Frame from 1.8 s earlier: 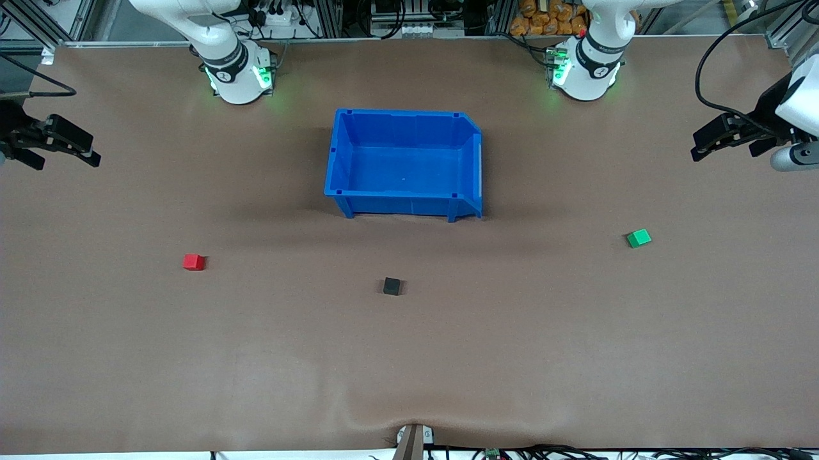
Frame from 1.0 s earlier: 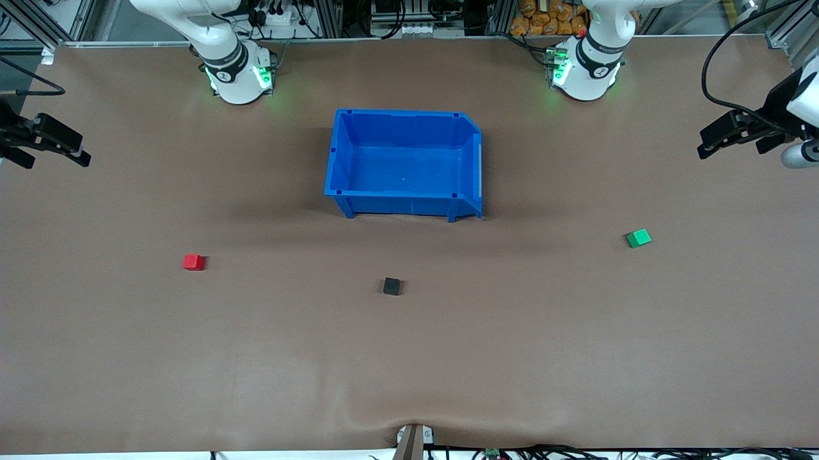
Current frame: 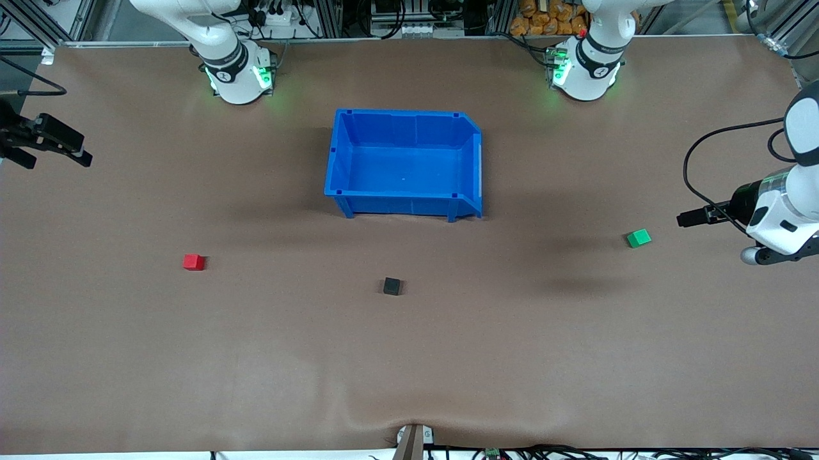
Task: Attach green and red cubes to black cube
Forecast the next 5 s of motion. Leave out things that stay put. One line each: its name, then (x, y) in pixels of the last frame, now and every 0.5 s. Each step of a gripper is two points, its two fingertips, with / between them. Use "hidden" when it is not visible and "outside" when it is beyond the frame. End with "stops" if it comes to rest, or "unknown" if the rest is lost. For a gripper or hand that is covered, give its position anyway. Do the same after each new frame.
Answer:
robot's left gripper: (685, 222)/(727, 212) (664, 225)/(702, 216) (650, 227)/(686, 219) (647, 232)/(682, 224) (641, 234)/(674, 225) (638, 239)/(670, 231) (634, 242)/(666, 234) (634, 247)/(664, 237) (633, 246)/(662, 237) (633, 245)/(657, 238) (638, 246)/(650, 241)
robot's right gripper: (37, 164)/(88, 162) (36, 164)/(87, 162) (36, 164)/(88, 162) (39, 165)/(90, 163) (45, 171)/(95, 169) (26, 173)/(73, 175) (52, 197)/(95, 202) (103, 239)/(140, 241) (128, 254)/(163, 254) (152, 261)/(185, 257) (175, 271)/(207, 266)

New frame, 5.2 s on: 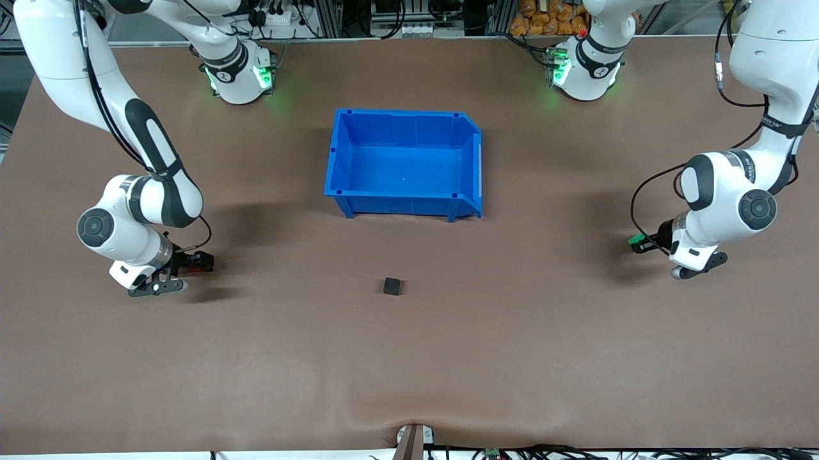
red cube: (193, 262) (193, 262) (193, 264) (193, 266) (197, 278) (204, 297) (244, 299) (286, 295) (301, 296) (319, 286) hidden
green cube: (639, 241) (630, 249) (616, 251) (602, 253) (573, 257) (530, 263) (490, 270) (466, 277) (467, 284) (475, 290) (480, 292)
robot's left gripper: (640, 249)/(652, 243) (632, 256)/(643, 249) (606, 261)/(616, 252) (598, 256)/(608, 246) (590, 261)/(597, 249) (545, 268)/(550, 254) (488, 277)/(490, 262) (468, 285)/(470, 270) (469, 291)/(470, 276) (481, 300)/(481, 285) (485, 298)/(486, 282)
robot's right gripper: (176, 273)/(208, 267) (179, 270)/(211, 265) (178, 265)/(210, 260) (189, 260)/(205, 257) (179, 276)/(193, 272) (180, 301)/(194, 290) (238, 305)/(246, 291) (285, 302)/(290, 287) (294, 304)/(298, 289) (308, 298)/(311, 283) (355, 284)/(360, 269)

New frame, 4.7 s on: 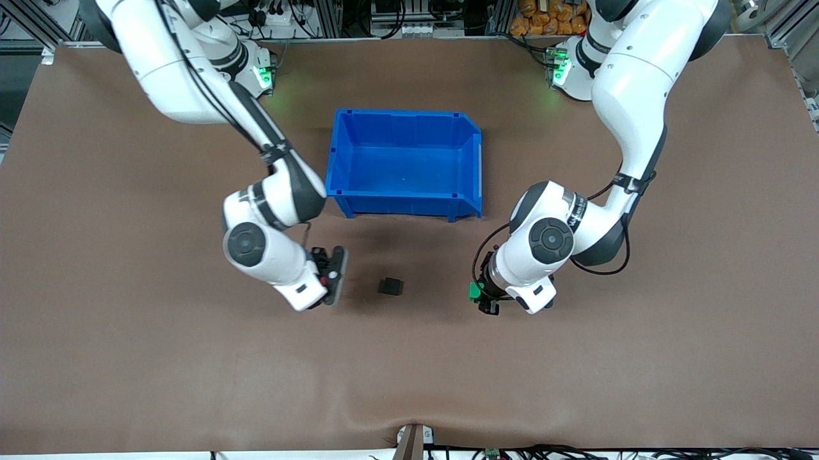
red cube: (328, 281) hidden hidden hidden hidden hidden hidden hidden hidden (376, 290) (376, 290)
green cube: (477, 291) (482, 292) (486, 293) (488, 294) (485, 294) (482, 294) (479, 295) (472, 299) (455, 302) (438, 297) (430, 296)
robot's left gripper: (481, 298)/(482, 283) (486, 298)/(487, 283) (491, 299)/(491, 283) (494, 300)/(493, 285) (491, 299)/(490, 283) (485, 298)/(485, 282) (484, 301)/(484, 285) (476, 307)/(474, 291) (459, 308)/(456, 293) (441, 303)/(441, 288) (432, 302)/(433, 288)
robot's right gripper: (326, 293)/(329, 277) (358, 281)/(363, 266) (356, 281)/(361, 267) (364, 278)/(369, 265) (365, 279)/(370, 265) (368, 286)/(373, 272) (369, 290)/(374, 276) (373, 299)/(382, 274) (359, 312)/(372, 280) (261, 348)/(288, 317) (149, 321)/(189, 290)

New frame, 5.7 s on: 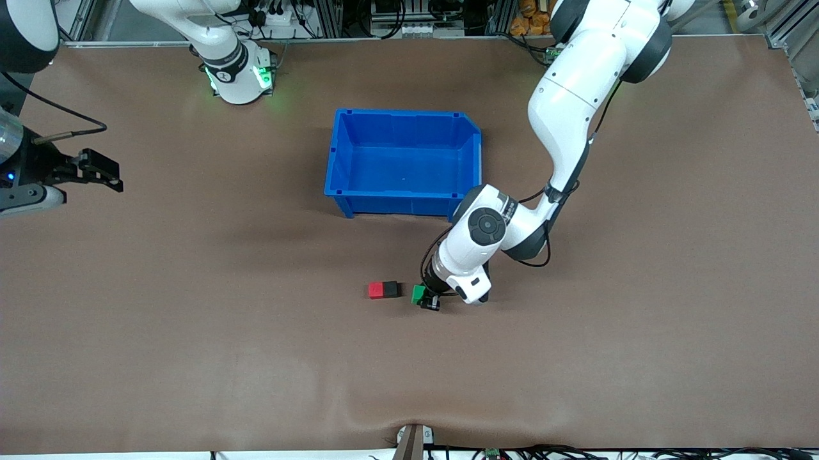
robot's left gripper: (424, 302)/(425, 288) (416, 300)/(417, 286) (416, 295)/(416, 281) (411, 296)/(410, 282) (410, 295)/(409, 282) (411, 298)/(409, 278) (413, 301)/(413, 267) (470, 300)/(483, 263) (574, 280)/(602, 246) (670, 242)/(711, 217) (675, 213)/(720, 191)
robot's right gripper: (68, 198)/(120, 188) (57, 186)/(108, 181) (63, 184)/(114, 181) (66, 184)/(116, 181) (60, 183)/(110, 181) stops

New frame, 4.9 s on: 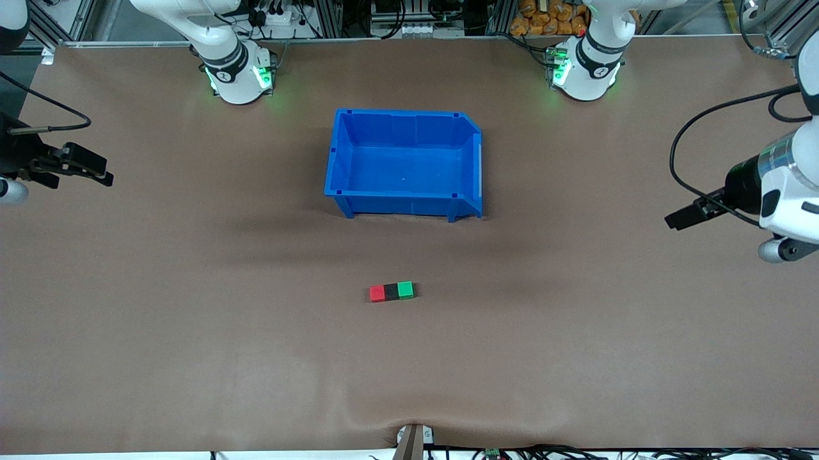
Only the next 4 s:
robot's left gripper: (675, 220)/(719, 198) (669, 193)/(714, 172) (672, 181)/(715, 161) (708, 187)/(750, 165) (724, 193)/(765, 174) (762, 184)/(805, 167) (731, 178)/(777, 164) (736, 166)/(783, 151) (729, 158)/(775, 144)

